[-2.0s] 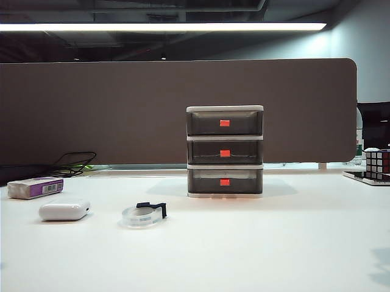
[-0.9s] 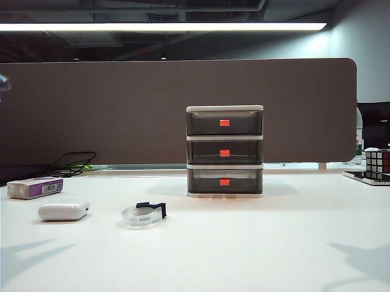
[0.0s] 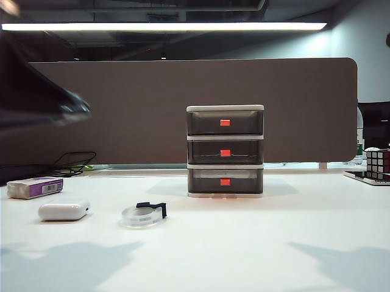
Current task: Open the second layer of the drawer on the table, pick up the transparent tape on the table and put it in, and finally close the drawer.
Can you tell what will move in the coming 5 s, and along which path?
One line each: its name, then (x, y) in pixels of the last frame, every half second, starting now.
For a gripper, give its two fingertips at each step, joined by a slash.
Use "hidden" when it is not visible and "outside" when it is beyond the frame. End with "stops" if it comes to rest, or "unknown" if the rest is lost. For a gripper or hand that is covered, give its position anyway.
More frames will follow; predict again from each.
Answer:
robot's left gripper: (85, 111)/(88, 108) (207, 115)/(213, 113) (196, 114)/(202, 112) (203, 163)/(228, 159) (216, 152)/(239, 147) (216, 153)/(239, 147) (213, 160)/(235, 156) (210, 158)/(231, 153) (215, 158)/(236, 153) (222, 158)/(236, 154) (217, 154)/(231, 152)
robot's right gripper: outside (365, 29)/(365, 29) (298, 57)/(298, 57) (268, 51)/(268, 51) (259, 65)/(259, 65) (249, 74)/(249, 74) stops

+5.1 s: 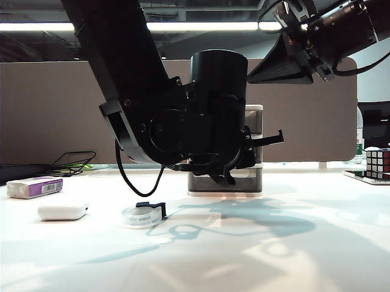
translucent second drawer with red handle: (225, 152) (225, 152) (226, 152) (225, 153) (216, 152) (216, 152) (214, 153) (216, 154) hidden hidden (218, 155)
small three-drawer plastic cabinet: (225, 151) (225, 151) (226, 151) (225, 151) (216, 151) (216, 151) (213, 151) (210, 151) (208, 151) stops
robot's left gripper: (217, 155)/(231, 152) (222, 153)/(226, 152) (227, 155)/(230, 154) (223, 158)/(227, 157) (213, 161)/(217, 160) (214, 162)/(218, 162) (207, 164)/(211, 164) (222, 170)/(226, 169) (229, 172)/(233, 171) (221, 183)/(242, 180) (170, 146)/(191, 146)
robot's right gripper: (248, 74)/(248, 74) (248, 75)/(248, 75) (243, 112)/(243, 112) (237, 116)/(237, 116) (239, 104)/(239, 104) (233, 110)/(233, 110) (226, 111)/(226, 111) (228, 111)/(228, 111) (229, 111)/(229, 111) (230, 110)/(230, 110) (229, 115)/(229, 115)

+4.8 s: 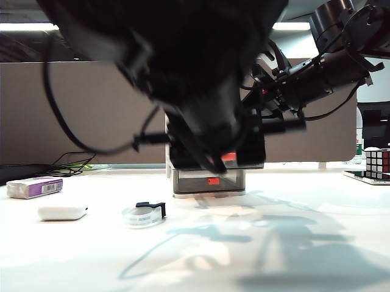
transparent tape roll with black cutter: (144, 215) (144, 215) (144, 215) (144, 215) (144, 215) (144, 215) (145, 215) (145, 214) (144, 185) (167, 119) (192, 110)
robot's left gripper: (212, 162)/(234, 160) (120, 98)/(141, 99) (89, 152)/(111, 148) (98, 174)/(142, 159) (129, 203)/(177, 201) (128, 213)/(177, 218) (136, 213)/(171, 217) (142, 212)/(166, 214) (141, 190)/(165, 191) (151, 105)/(173, 101) (199, 119)/(219, 117)
robot's right gripper: (229, 112)/(229, 112) (228, 114)/(228, 114) (227, 117)/(227, 117) (226, 117)/(226, 117) (225, 119)/(225, 119) (225, 120)/(225, 120) stops

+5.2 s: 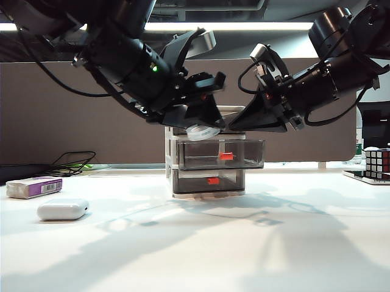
transparent tape roll with black cutter: (204, 130) (197, 135) (202, 160) (202, 160) (202, 160) (201, 158) (199, 156) (202, 155) stops
translucent second drawer with red handle: (218, 155) (218, 155) (218, 155) (218, 155) (217, 154) (215, 153) (210, 152) (206, 152) stops
robot's left gripper: (200, 128)/(220, 127) (194, 123)/(217, 121) (192, 125)/(224, 121) (213, 140)/(215, 139) (218, 150)/(221, 150) (211, 164)/(214, 164) (201, 149)/(204, 150) (190, 143)/(193, 143) (188, 143)/(191, 144) (150, 86)/(153, 86) outside/(2, 4)
robot's right gripper: (230, 122)/(230, 122) (230, 122)/(230, 122) (229, 122)/(229, 122) (221, 54)/(221, 54) (204, 93)/(204, 93) (203, 96)/(203, 96) (204, 99)/(204, 99) (205, 100)/(205, 100) (205, 100)/(205, 100) (214, 65)/(214, 65) (270, 33)/(270, 33)

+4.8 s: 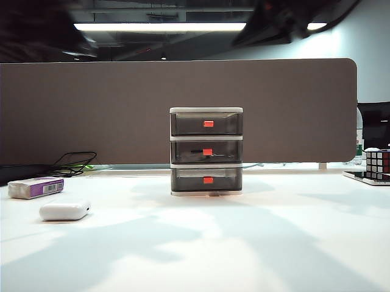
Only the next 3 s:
robot's left gripper: (89, 52)/(93, 52) outside outside outside outside outside outside
robot's right gripper: (232, 40)/(232, 40) (309, 33)/(309, 33) (371, 75)/(371, 75) outside outside outside outside

